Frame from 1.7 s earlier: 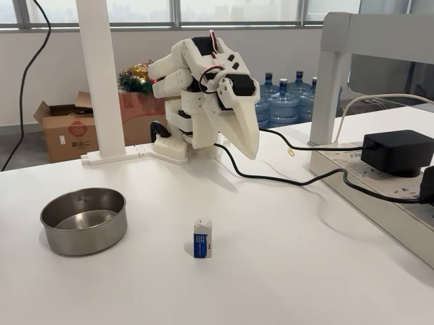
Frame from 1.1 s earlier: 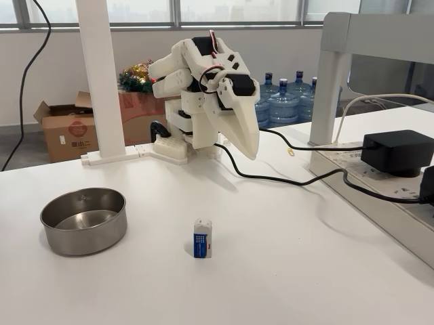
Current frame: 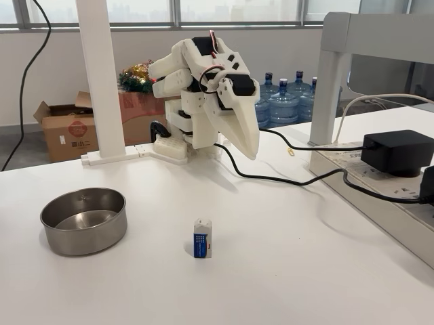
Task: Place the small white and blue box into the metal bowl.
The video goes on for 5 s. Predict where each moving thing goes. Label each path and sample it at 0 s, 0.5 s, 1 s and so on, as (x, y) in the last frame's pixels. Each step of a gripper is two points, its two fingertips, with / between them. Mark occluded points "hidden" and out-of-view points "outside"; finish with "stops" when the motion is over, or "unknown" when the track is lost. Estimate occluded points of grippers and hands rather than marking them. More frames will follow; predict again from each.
gripper: (255, 159)/(255, 158) (255, 159)/(255, 158) (255, 159)/(255, 158) (255, 159)/(255, 158) (255, 159)/(255, 158) (255, 159)/(255, 158) (255, 159)/(255, 158) (254, 151)/(254, 151) (224, 143)/(223, 143) (208, 166)/(207, 166) (209, 168)/(208, 168)

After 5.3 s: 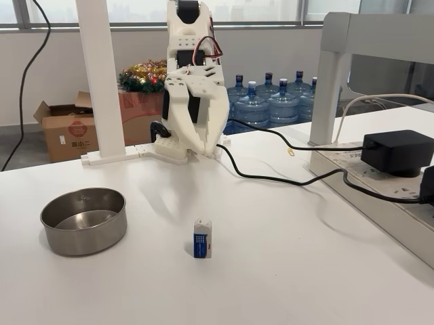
small white and blue box: (203, 238) (203, 238) (203, 238) (203, 238) (203, 238) (203, 238) (203, 238) (203, 238) (197, 235) (167, 217) (137, 200)
gripper: (209, 168)/(208, 168) (207, 173)/(206, 173) (207, 196)/(206, 196) (208, 203)/(207, 203) (203, 206)/(183, 205) (213, 209)/(182, 209) (223, 223)/(184, 225) (226, 238)/(186, 241) (223, 244)/(187, 247) (223, 243)/(208, 244) (178, 206)/(163, 206)

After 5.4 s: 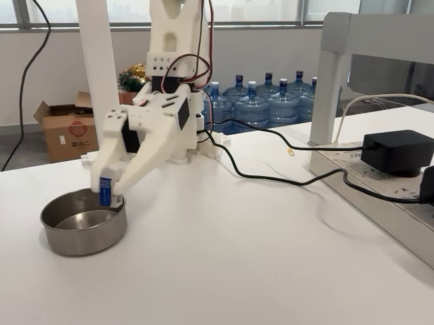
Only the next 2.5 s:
small white and blue box: (113, 186) (88, 186) (97, 208) (86, 220) stops
gripper: (118, 188)/(105, 186) (84, 185)/(71, 181) (92, 184)/(76, 180) (216, 175)/(215, 175) (267, 152)/(266, 151) (272, 136)/(272, 136)

